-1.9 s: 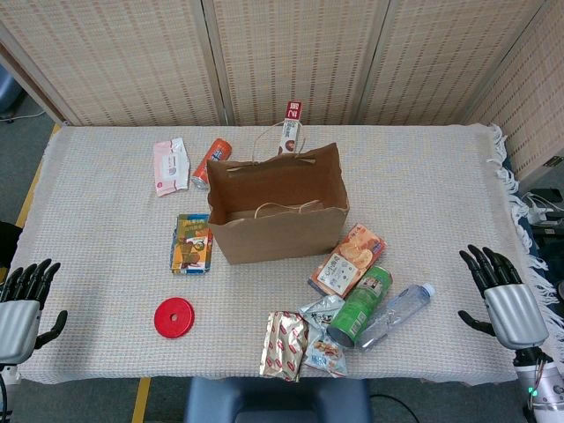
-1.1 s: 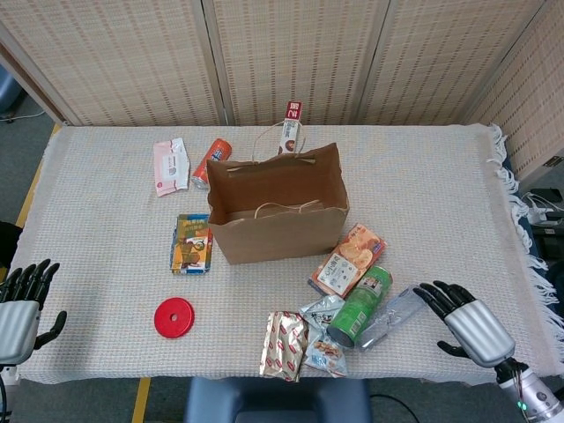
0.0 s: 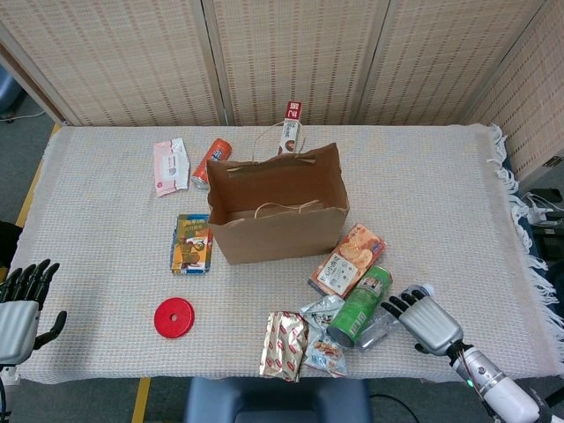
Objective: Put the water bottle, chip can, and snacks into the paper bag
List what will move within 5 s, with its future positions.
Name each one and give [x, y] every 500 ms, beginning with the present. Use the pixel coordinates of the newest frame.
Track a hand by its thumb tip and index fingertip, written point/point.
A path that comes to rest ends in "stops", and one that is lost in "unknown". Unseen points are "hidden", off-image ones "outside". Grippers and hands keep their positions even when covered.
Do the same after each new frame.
clear plastic water bottle: [394, 316] [396, 321] [396, 322] [400, 322] [401, 305] [393, 283] [373, 239] [320, 195] [272, 181] [267, 184] [267, 202]
right robot hand: [416, 346]/[382, 304] [410, 344]/[378, 306] [407, 338]/[379, 306] [408, 334]/[387, 301] [409, 316]/[395, 282] [403, 296]/[394, 263] [383, 254]/[379, 216] [337, 211]/[332, 167] [294, 197]/[286, 155] [284, 196]/[271, 145] [308, 195]/[296, 130]

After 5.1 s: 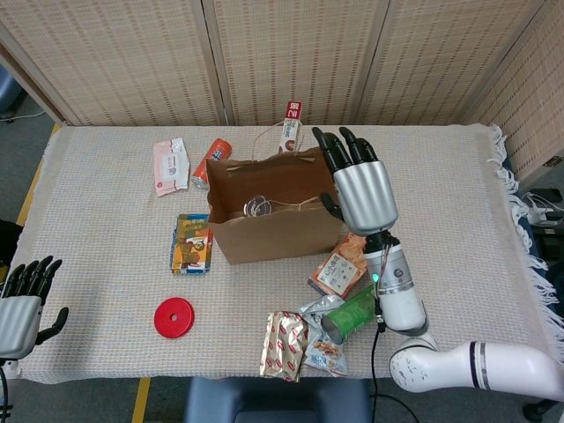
clear plastic water bottle: [263, 211] [260, 223] [260, 224] [260, 224] [260, 224] [260, 224] [260, 224] [260, 224] [259, 224] [254, 221] [243, 212]
green chip can: [361, 309] [361, 309] [361, 309] [361, 309] [362, 308] [363, 284] [350, 230] [310, 187] [270, 187] [273, 195] [279, 208]
right robot hand: [323, 195]/[314, 129] [380, 261]/[370, 195] [391, 339]/[355, 284] [379, 339]/[342, 292] [360, 329]/[336, 294] [362, 304]/[344, 265] [354, 252]/[336, 205] [314, 209]/[300, 159] [276, 206]/[264, 154] [285, 205]/[276, 140] [318, 203]/[314, 134]

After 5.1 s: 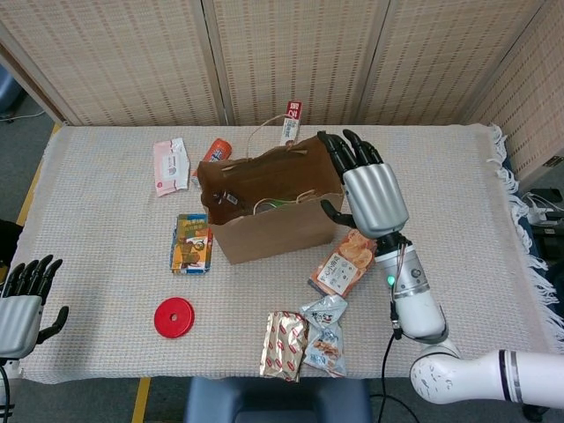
light blue snack bag: [324, 336] [324, 336] [324, 336] [324, 336] [326, 335] [331, 329] [327, 303] [310, 247] [303, 198] [302, 177] [308, 166]
right robot hand: [323, 203]/[319, 133] [354, 278]/[323, 219] [360, 332]/[314, 298] [338, 343]/[303, 321] [326, 343]/[305, 325] [327, 336]/[311, 318] [330, 313]/[313, 292] [321, 263]/[304, 234] [313, 215]/[300, 184] [308, 196]/[302, 159] [310, 185]/[313, 137]

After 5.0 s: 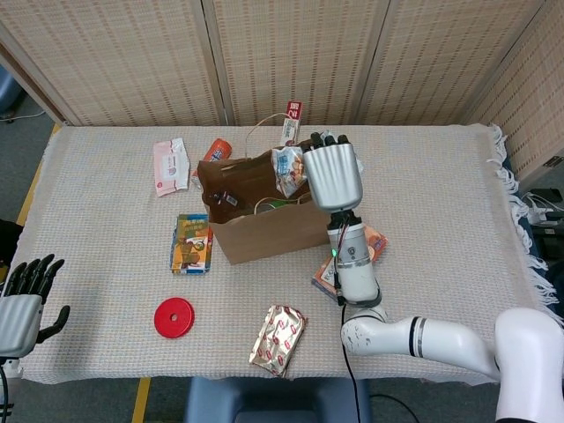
light blue snack bag: [308, 166] [289, 188] [294, 188] [294, 188] [294, 188] [294, 188] [294, 189] [294, 192] [295, 198] stops
orange and blue snack box: [350, 261] [350, 261] [350, 261] [350, 261] [350, 261] [350, 261] [350, 261] [350, 261] [353, 266] [351, 272] [334, 253]
right robot hand: [310, 185]/[313, 137] [300, 188]/[287, 120] [315, 193]/[302, 129] [353, 247]/[336, 186] [385, 314]/[342, 268] [369, 311]/[328, 279] [353, 300]/[319, 268] [344, 295]/[314, 260] [344, 301]/[318, 269] [348, 309]/[321, 277] [339, 297]/[311, 254]

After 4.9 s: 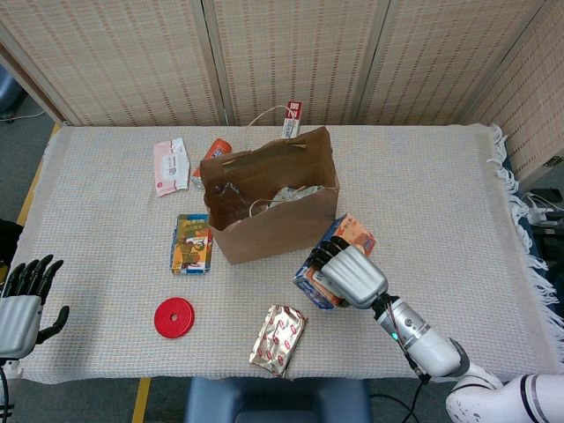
orange and blue snack box: [334, 262] [332, 219] [308, 179] [285, 176] [287, 186] [275, 187] [277, 215] stops
right robot hand: [339, 302]/[311, 263] [340, 275]/[308, 222] [310, 238]/[281, 181] [282, 229]/[256, 175] [282, 233]/[260, 183] [287, 214]/[269, 154] [304, 226]/[286, 165] [326, 292]/[286, 239] [329, 348]/[275, 315] [297, 352]/[260, 329] [280, 350]/[254, 329]

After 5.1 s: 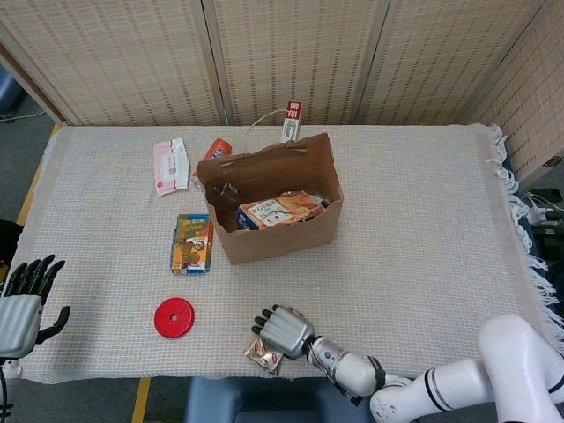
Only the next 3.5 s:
gold foil snack pack: [275, 341] [277, 332] [281, 278] [293, 201] [281, 179] [278, 210] [302, 196] [302, 196]
right robot hand: [277, 349]/[253, 329] [286, 342]/[262, 317] [292, 292]/[272, 258] [300, 219]/[291, 183] [289, 194]/[278, 139] [297, 207]/[287, 141] [363, 247]/[358, 185] [442, 303]/[442, 250]

